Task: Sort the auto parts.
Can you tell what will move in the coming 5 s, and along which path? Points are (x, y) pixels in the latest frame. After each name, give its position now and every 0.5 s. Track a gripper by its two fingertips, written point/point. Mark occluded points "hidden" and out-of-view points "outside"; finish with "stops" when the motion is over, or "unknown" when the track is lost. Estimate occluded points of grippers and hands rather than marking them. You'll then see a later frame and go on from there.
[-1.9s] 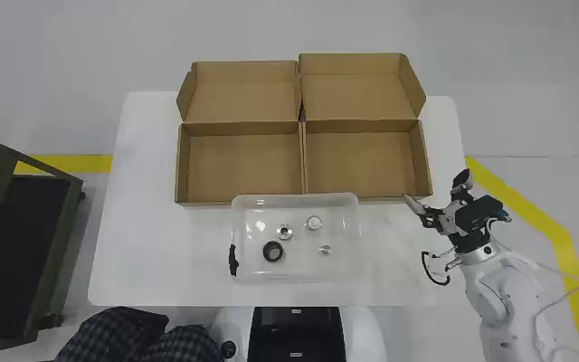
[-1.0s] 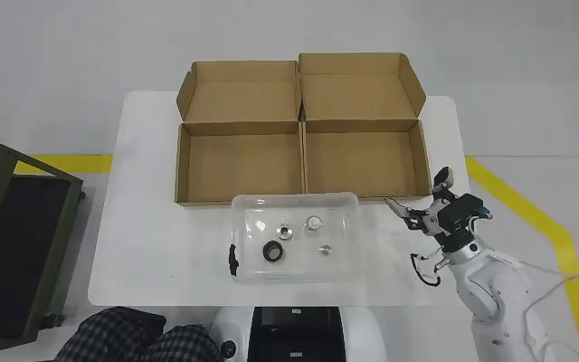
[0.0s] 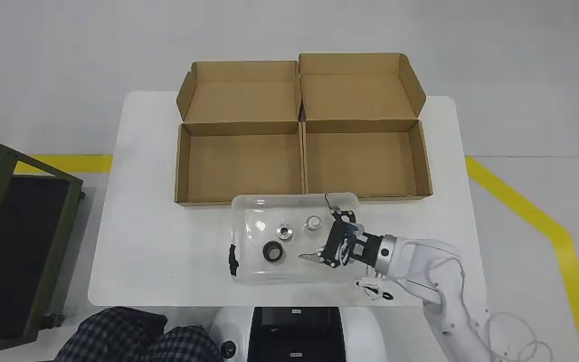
small white bottle: (313, 224) (313, 224) (313, 224) (309, 226) (319, 204) (332, 186) (347, 169) (350, 157) (336, 154) (329, 154) (328, 155)
robot's right gripper: (299, 261)/(321, 199) (300, 263)/(318, 204) (298, 258)/(313, 206) (298, 235)/(302, 221) (303, 219)/(309, 202) (335, 176)/(343, 160) (353, 162)/(360, 145) (340, 162)/(349, 147) (322, 156)/(332, 146) (317, 154)/(326, 145) (309, 163)/(332, 141)

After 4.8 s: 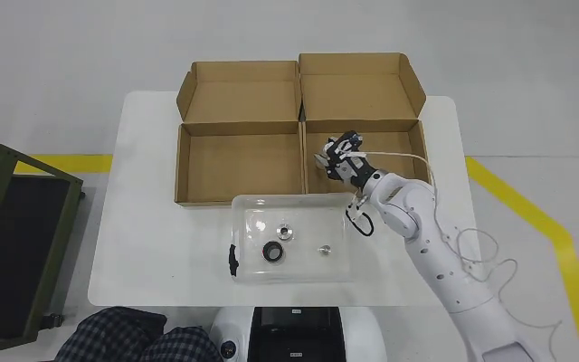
small metal fitting with yellowish end: (325, 250) (325, 250) (325, 250) (325, 250) hidden hidden hidden hidden hidden hidden (307, 227)
robot's right gripper: (315, 155)/(325, 146) (306, 168)/(343, 133) (312, 173)/(353, 125) (310, 227)/(339, 163) (317, 267)/(327, 203) (321, 270)/(326, 209) (324, 270)/(325, 215) (322, 262)/(321, 232) (322, 252)/(322, 247) (313, 246)/(313, 240) (295, 227)/(295, 222)

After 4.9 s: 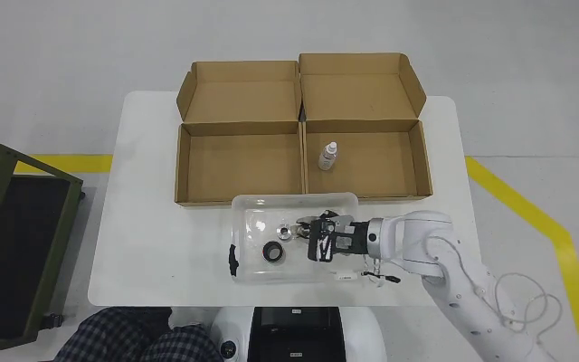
small metal fitting with yellowish end: (303, 231) (321, 210) (340, 189) (356, 174) (363, 177) (361, 168) (360, 159) (364, 160) (356, 162) hidden hidden
robot's right gripper: (297, 234)/(298, 229) (300, 201)/(302, 195) (327, 184)/(330, 177) (351, 178)/(354, 171) (356, 181)/(360, 173) (350, 175)/(354, 168) (354, 161)/(358, 156) (355, 159)/(358, 155) (347, 166)/(349, 162) (343, 167)/(346, 163) (335, 171)/(344, 156)

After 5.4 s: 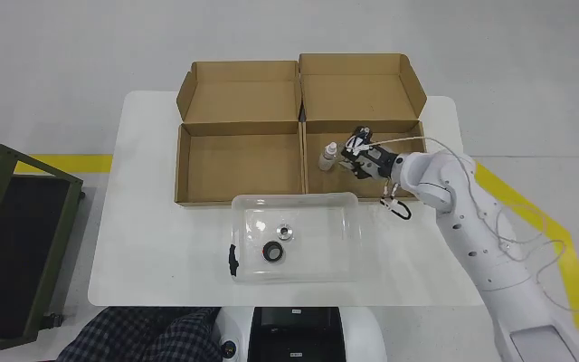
silver metal bushing: (285, 233) (285, 233) (285, 233) (285, 233) (285, 233) hidden hidden hidden (285, 218) (287, 215) (302, 203)
robot's right gripper: (338, 166)/(351, 145) (341, 175)/(357, 145) (311, 225)/(324, 185) (292, 251)/(298, 214) (289, 254)/(292, 219) (286, 248)/(289, 217) (280, 248)/(282, 219) (278, 242)/(279, 227) (280, 233)/(281, 217) (280, 225)/(283, 206) (288, 216)/(292, 195)

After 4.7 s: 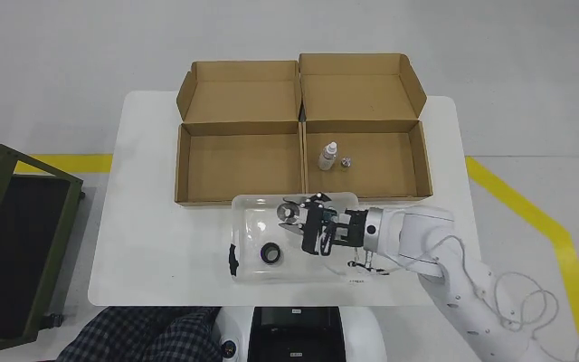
silver metal bushing: (288, 213) (312, 196) (327, 188) (332, 189) (315, 193) (300, 178) (284, 163) hidden hidden hidden hidden
robot's right gripper: (280, 224)/(283, 204) (297, 209)/(303, 187) (323, 198)/(331, 176) (326, 200)/(334, 177) (300, 206)/(306, 186) (276, 187)/(281, 169) (272, 168)/(278, 153) (275, 156)/(282, 143) (273, 155)/(280, 142) (273, 152)/(280, 140) (272, 157)/(282, 139)

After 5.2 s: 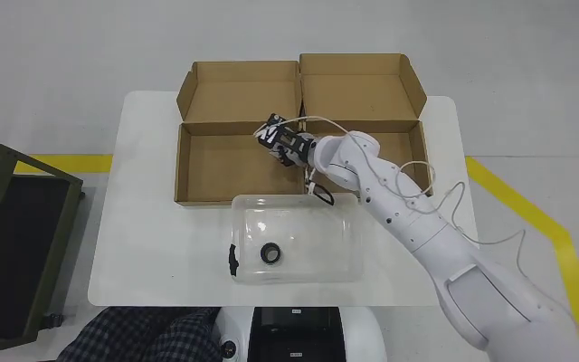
black bearing ring: (271, 253) (271, 253) (271, 253) (271, 253) (271, 253) (271, 253) (270, 253) (268, 252) (270, 241) (273, 219) (295, 195)
robot's right gripper: (270, 156)/(282, 133) (256, 166)/(271, 130) (264, 224)/(272, 177) (279, 262)/(281, 215) (284, 269)/(283, 226) (274, 273)/(272, 231) (269, 270)/(268, 232) (266, 268)/(265, 242) (266, 257)/(266, 229) (267, 236)/(269, 204) (283, 211)/(289, 175)

